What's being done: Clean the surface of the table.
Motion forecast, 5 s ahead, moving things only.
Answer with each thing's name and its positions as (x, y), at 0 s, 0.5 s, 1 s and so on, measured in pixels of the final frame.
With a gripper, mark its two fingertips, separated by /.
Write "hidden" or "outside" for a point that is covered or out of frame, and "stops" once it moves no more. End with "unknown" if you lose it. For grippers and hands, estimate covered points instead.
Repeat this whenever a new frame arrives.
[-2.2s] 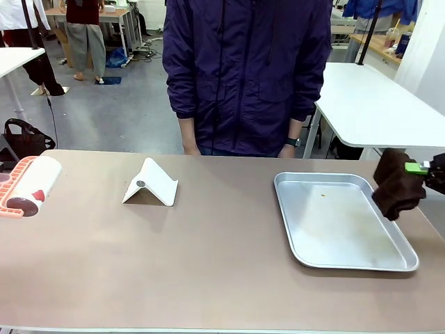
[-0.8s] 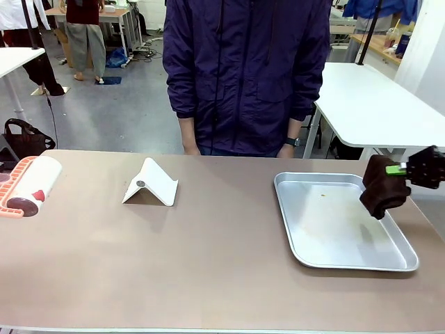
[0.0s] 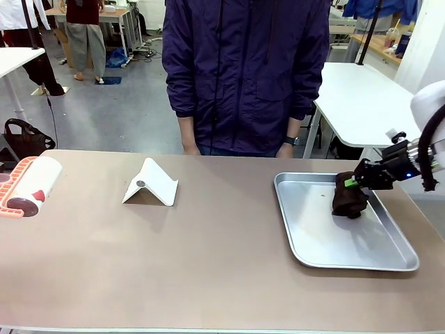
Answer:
brown cloth: (350, 196) (334, 198) (316, 202) (319, 200) (337, 198) (362, 191) (386, 185) (406, 185) (416, 185) stops
robot's right gripper: (349, 187)/(347, 185) (324, 194)/(321, 193) (307, 201)/(305, 199) (314, 199)/(312, 198) (333, 195)/(331, 194) (361, 196)/(359, 194) (392, 167)/(394, 164) (432, 168)/(435, 165) stops

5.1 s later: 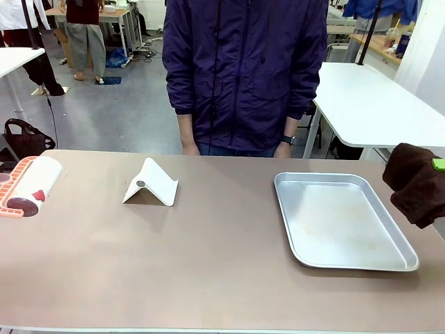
brown cloth: (417, 184) (373, 160) (290, 175) (268, 197) (245, 220) stops
pink lint roller with black handle: (21, 184) (39, 171) (93, 148) (121, 157) (149, 166) (154, 168) (159, 171) (159, 173) (159, 175) stops
robot's left gripper: outside outside (73, 133)/(68, 139) (123, 135)/(116, 139) (140, 147)/(133, 150) (148, 149)/(141, 151) (152, 153)/(145, 155) (152, 157)/(145, 160) (151, 159)/(145, 162) (156, 157)/(139, 162) (155, 151)/(131, 159)
robot's right gripper: (430, 170)/(433, 166) (383, 149)/(385, 146) (292, 160)/(292, 157) (253, 191)/(251, 189) (245, 209)/(243, 207) (245, 208)/(243, 206) (245, 208)/(243, 206) (245, 208)/(243, 206) (245, 208)/(243, 206) (249, 212)/(241, 201) (255, 214)/(242, 196)

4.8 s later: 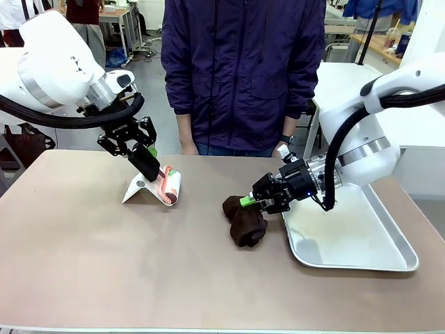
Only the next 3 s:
robot's left gripper: (157, 153)/(133, 161) (151, 144)/(122, 155) (117, 129)/(92, 148) (30, 132)/(22, 161) outside (58, 163)/(64, 190) (57, 163)/(63, 190)
robot's right gripper: (247, 212)/(241, 204) (255, 212)/(242, 197) (265, 207)/(246, 197) (290, 189)/(267, 181) (346, 192)/(338, 159) (397, 152)/(417, 108) (386, 154)/(403, 110)

